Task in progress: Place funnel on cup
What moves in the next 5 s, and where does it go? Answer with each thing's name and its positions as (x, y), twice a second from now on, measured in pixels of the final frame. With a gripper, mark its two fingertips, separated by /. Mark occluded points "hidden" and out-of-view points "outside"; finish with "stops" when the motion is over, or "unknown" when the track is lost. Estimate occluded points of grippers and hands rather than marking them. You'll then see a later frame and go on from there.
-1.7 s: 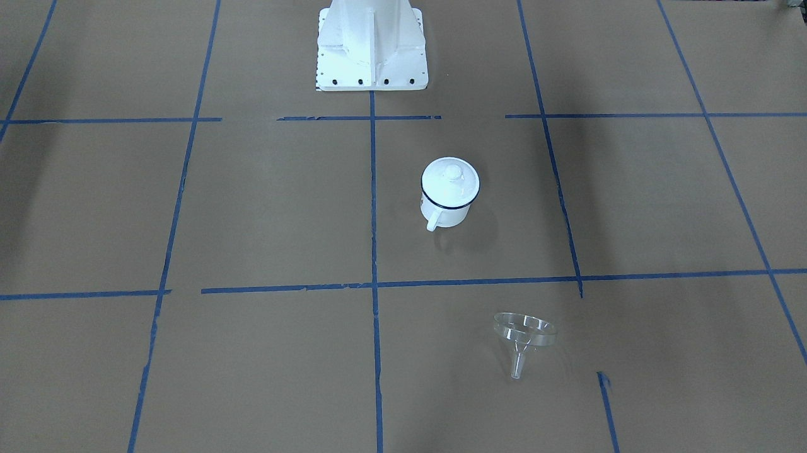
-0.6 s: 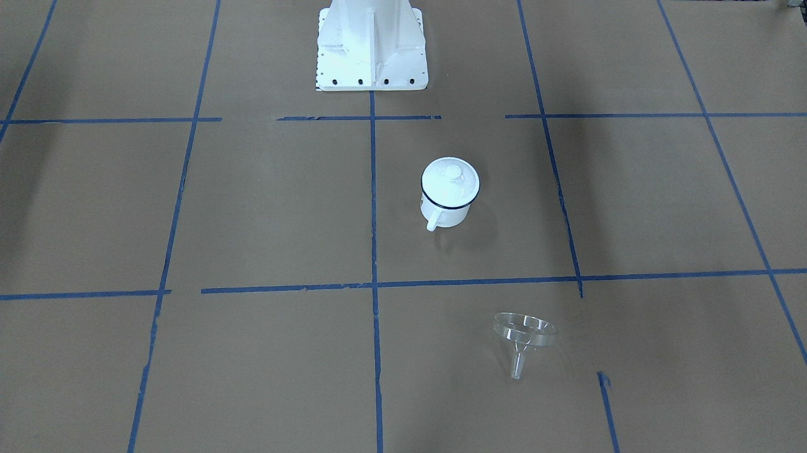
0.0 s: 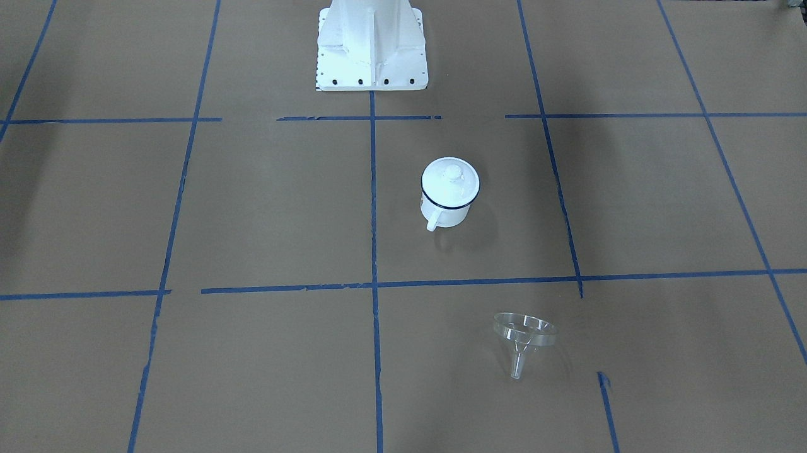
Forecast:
robot's left gripper: outside outside (783, 171)/(723, 169) (626, 168)/(570, 167) (545, 164)/(493, 163) (494, 162)/(447, 165) (482, 173)/(440, 174) (473, 174)/(439, 175) (466, 171)/(435, 172) (463, 171)/(438, 172) (458, 170)/(441, 170)

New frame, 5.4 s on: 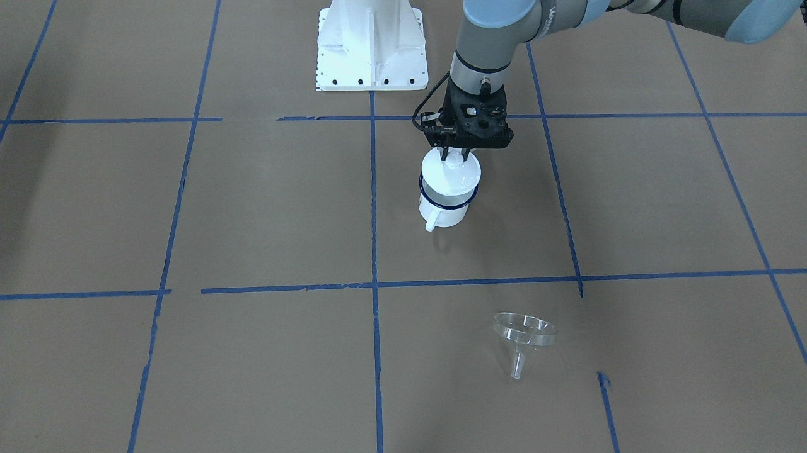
white round lid: (450, 170) (499, 161) (522, 172) (532, 186) (533, 201) (535, 215) (535, 215) (535, 215) hidden hidden hidden
clear plastic funnel: (523, 338) (523, 338) (523, 338) (523, 338) (523, 338) (523, 338) (523, 338) (523, 338) (523, 338) (523, 338) (537, 320)
robot's left gripper: (461, 159)/(443, 159) (506, 146)/(488, 147) (539, 164)/(523, 164) (545, 190)/(529, 191) (554, 195)/(525, 198) (554, 196)/(512, 200) (557, 228)/(520, 242) (545, 292)/(523, 319) (532, 305)/(510, 333) (519, 313)/(497, 340) (515, 327)/(503, 340)

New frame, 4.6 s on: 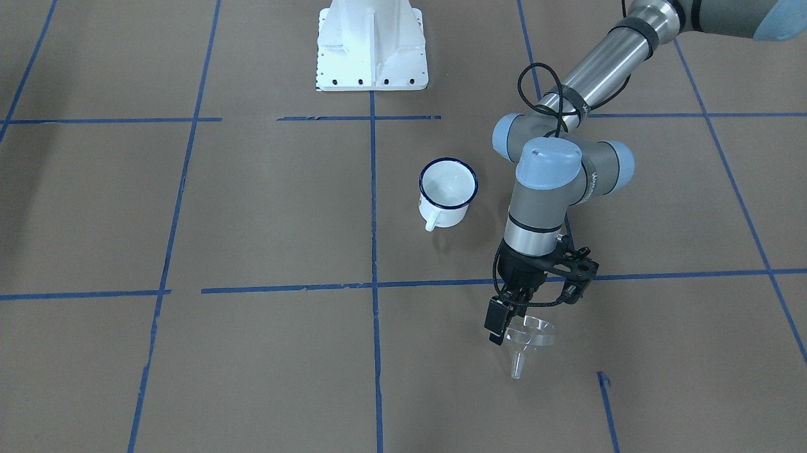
clear plastic funnel: (523, 338) (539, 318) (555, 298) (562, 253) (547, 199) (510, 168) (479, 143) (470, 148) (464, 153) (458, 158) (452, 170)
robot's left gripper: (518, 314)/(496, 341) (514, 330)/(506, 339) (535, 324)/(533, 327) (548, 250)/(546, 252) (520, 190)/(516, 193) (461, 153)/(456, 155) (449, 138)/(444, 140) (433, 145)/(427, 146) (430, 150)/(425, 151) (432, 155)/(426, 156) (445, 155)/(409, 160)

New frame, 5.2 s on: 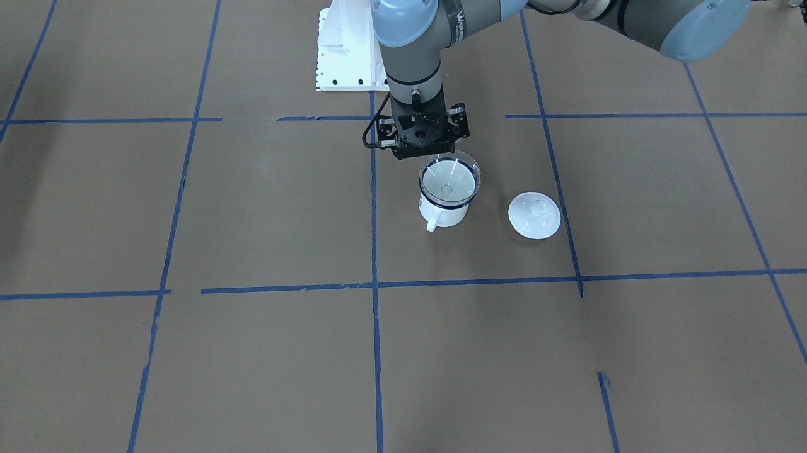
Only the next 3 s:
robot's left gripper: (449, 146)/(401, 151) (493, 146)/(439, 148) (691, 164)/(629, 163) outside outside stops

